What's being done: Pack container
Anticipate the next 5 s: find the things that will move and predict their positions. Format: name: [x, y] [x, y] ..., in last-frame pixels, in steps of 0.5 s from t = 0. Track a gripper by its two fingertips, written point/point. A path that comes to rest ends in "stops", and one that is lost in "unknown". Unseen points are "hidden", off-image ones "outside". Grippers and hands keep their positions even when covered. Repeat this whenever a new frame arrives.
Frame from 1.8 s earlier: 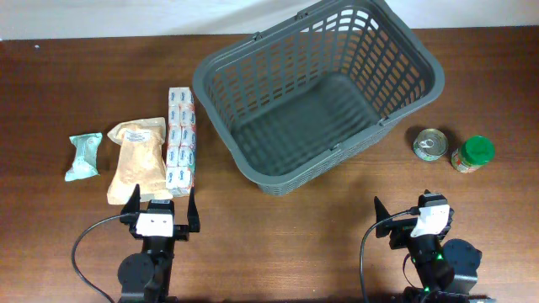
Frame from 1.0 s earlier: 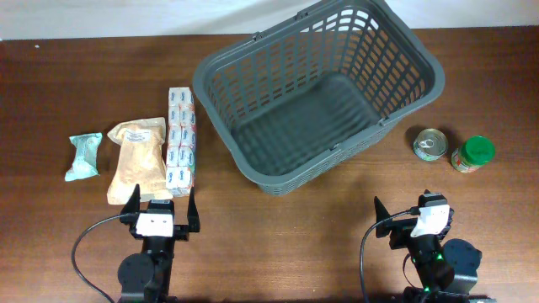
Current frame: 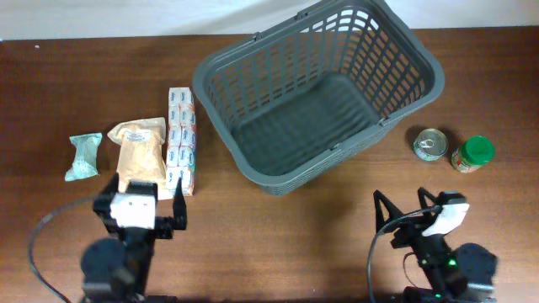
grey plastic basket: [317, 97] [317, 97] [317, 97] [317, 97] [317, 97] [317, 97] [315, 93] [314, 89] [317, 82] [320, 76] [323, 73]
robot's left gripper: [124, 172]/[178, 177] [97, 74]/[164, 91] [98, 67]/[168, 86] [149, 84]/[150, 84] [211, 130]/[211, 130] [262, 178]/[262, 178] [290, 206]/[290, 206] [289, 196]/[289, 196] [278, 182]/[278, 182] [260, 153]/[260, 153] [247, 135]/[247, 135]
robot's right gripper: [380, 192]/[417, 188] [411, 150]/[462, 145] [428, 79]/[469, 82] [433, 70]/[433, 70] [433, 67]/[433, 67] [413, 71]/[413, 71] [414, 71]/[414, 71] [411, 81]/[411, 81] [407, 93]/[407, 93] [400, 93]/[400, 93] [376, 96]/[376, 96]

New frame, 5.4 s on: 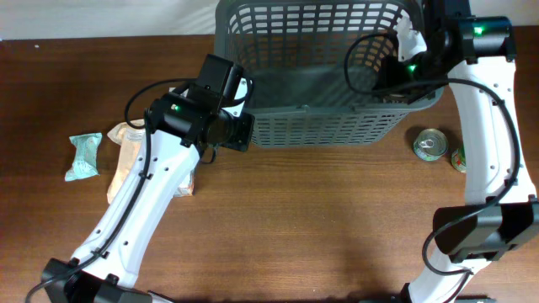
grey plastic basket: [326, 71] [327, 71] [327, 71] [327, 71] [325, 71] [316, 71] [303, 71] [298, 71] stops
long tissue multipack: [181, 141] [181, 141] [181, 141] [181, 141] [181, 141] [181, 141] [181, 141] [181, 141] [181, 141] [179, 137] [175, 107]
robot's left gripper: [238, 131]/[238, 131] [228, 136]/[228, 136] [163, 122]/[163, 122] [155, 125]/[155, 125] [155, 125]/[155, 125] [154, 126]/[156, 126] [142, 129]/[145, 129] [118, 116]/[157, 115] [148, 142]/[178, 139] [190, 152]/[198, 152] [162, 99]/[165, 98]
robot's right gripper: [375, 91]/[375, 91] [420, 44]/[420, 44] [480, 48]/[480, 48] [456, 50]/[456, 50] [433, 42]/[433, 42] [419, 38]/[419, 38] [440, 45]/[440, 45] [487, 14]/[537, 31] [500, 31]/outside [493, 24]/outside [490, 21]/outside

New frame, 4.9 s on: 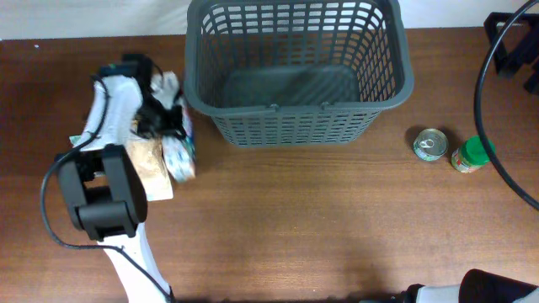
long tissue multipack: [175, 128] [173, 21] [318, 37] [292, 73] [285, 89] stops
tan food pouch: [140, 161] [140, 161] [140, 161] [140, 161] [140, 161] [140, 161] [140, 161] [141, 160] [107, 62] [243, 48] [340, 70]
robot's left gripper: [177, 132]/[180, 132] outside [286, 47]/[286, 51] [274, 51]/[273, 76] outside/[250, 41] [93, 103]/[140, 100] [124, 166]/[162, 161] [146, 173]/[147, 172] [105, 75]/[106, 75] [273, 18]/[273, 19] [307, 90]/[307, 91]

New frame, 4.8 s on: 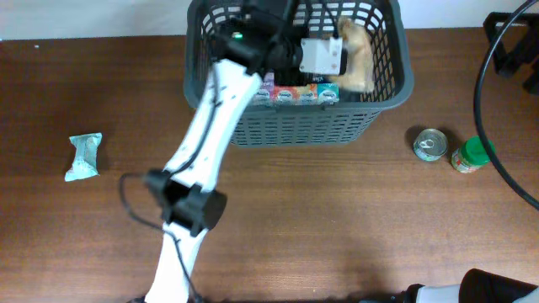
tan food pouch: [352, 56] [321, 91] [314, 111] stops
small teal packet: [83, 157] [83, 157] [83, 157] [83, 157] [83, 157] [83, 157] [85, 155] [66, 85] [217, 44] [286, 85] [256, 126]
robot's left gripper: [317, 65]/[317, 66] [303, 100]/[303, 101] [289, 64]/[305, 101] [95, 44]/[146, 54] [65, 155]/[105, 146] [61, 157]/[97, 150] [83, 163]/[98, 160] [71, 111]/[72, 111] [224, 10]/[225, 11] [265, 88]/[265, 89] [251, 63]/[268, 100]

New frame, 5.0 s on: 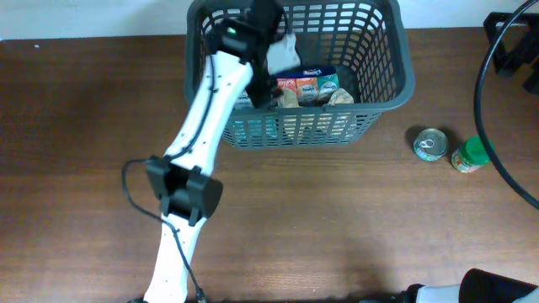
robot's left gripper: [251, 63]/[268, 100] outside/[117, 22] [41, 81]/[93, 75] stops
robot's right gripper: [490, 21]/outside [490, 21]/outside [506, 33]/outside [480, 99]/[522, 123] [463, 126]/[499, 150] [449, 145]/[481, 169] [445, 139]/[476, 164] [464, 145]/[492, 173] [461, 146]/[488, 174] [464, 150]/[491, 178] [469, 151]/[494, 178]

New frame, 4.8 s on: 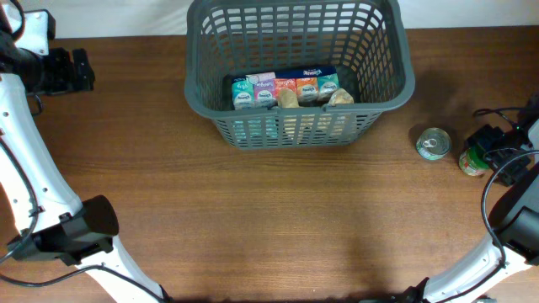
green-lidded jar: [478, 157] [480, 158] [484, 154] [451, 92] [380, 55] [345, 83] [340, 118] stops
robot's right gripper: [467, 151]/[493, 179] [468, 151]/[490, 174] [473, 156]/[486, 170] [497, 62]/[516, 75] [349, 44]/[369, 40] [328, 102]/[348, 101] [354, 30]/[395, 27] [484, 71]/[523, 94] [419, 130]/[453, 148] [417, 133]/[449, 151] [421, 136]/[444, 149]

